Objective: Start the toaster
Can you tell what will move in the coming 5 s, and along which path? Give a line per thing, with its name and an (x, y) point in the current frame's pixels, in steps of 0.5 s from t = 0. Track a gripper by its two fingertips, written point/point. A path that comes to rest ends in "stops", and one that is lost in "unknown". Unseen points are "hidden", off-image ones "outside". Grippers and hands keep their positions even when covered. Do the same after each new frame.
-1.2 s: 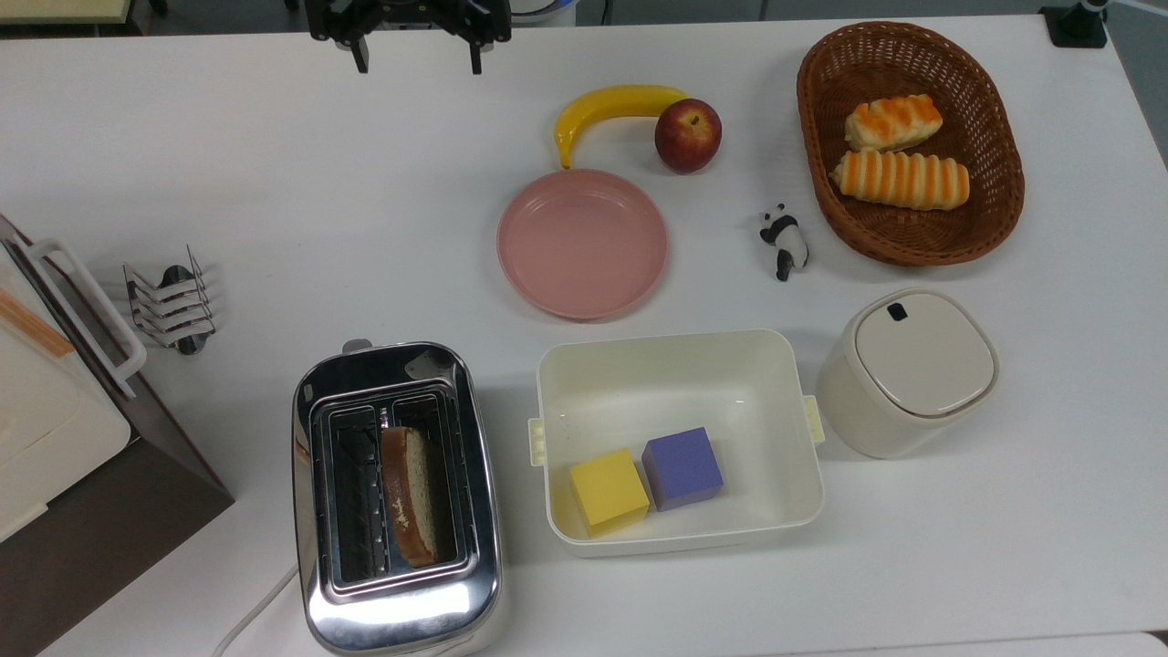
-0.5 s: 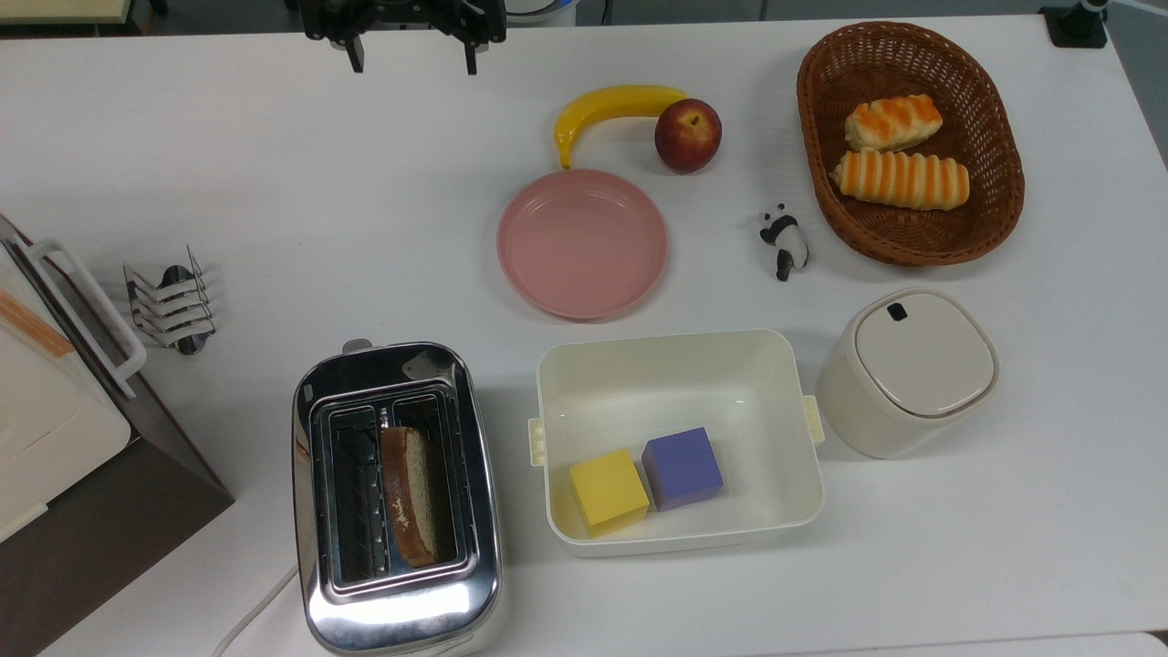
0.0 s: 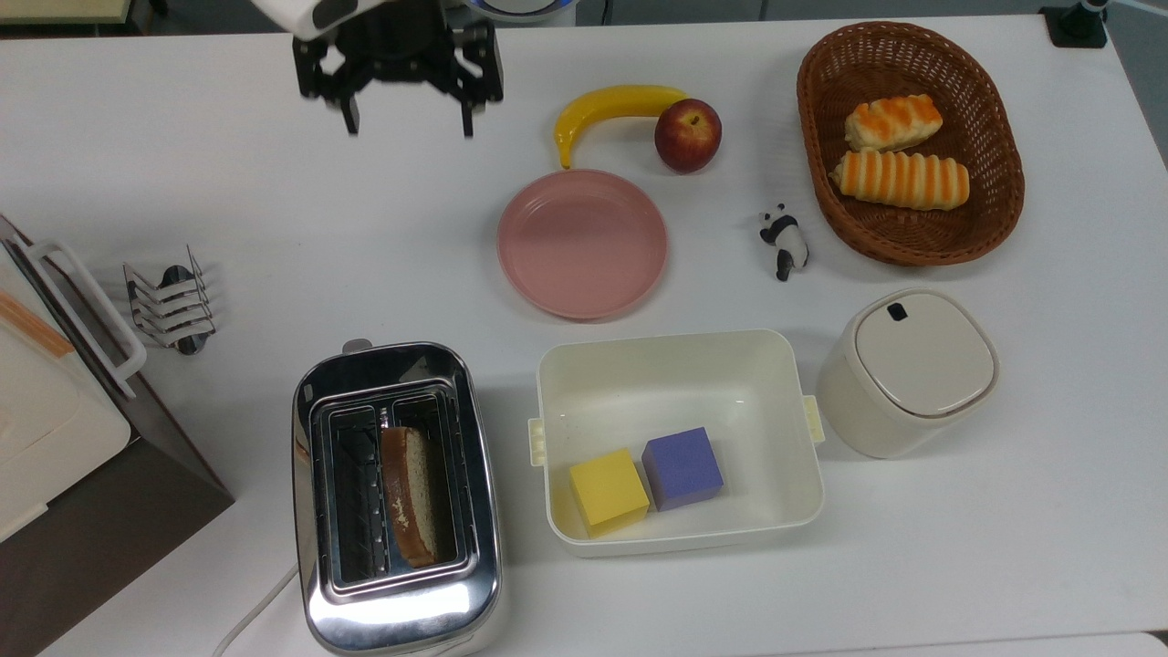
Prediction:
gripper: (360, 129)/(464, 131) (351, 225)/(445, 227) (376, 244)/(387, 243) (360, 294)/(362, 294) (357, 348)/(358, 348) (354, 363)/(355, 363) (356, 368)/(357, 368) (357, 370)/(357, 370) (352, 365)/(353, 364) (395, 252)/(395, 252) (436, 162)/(439, 162)

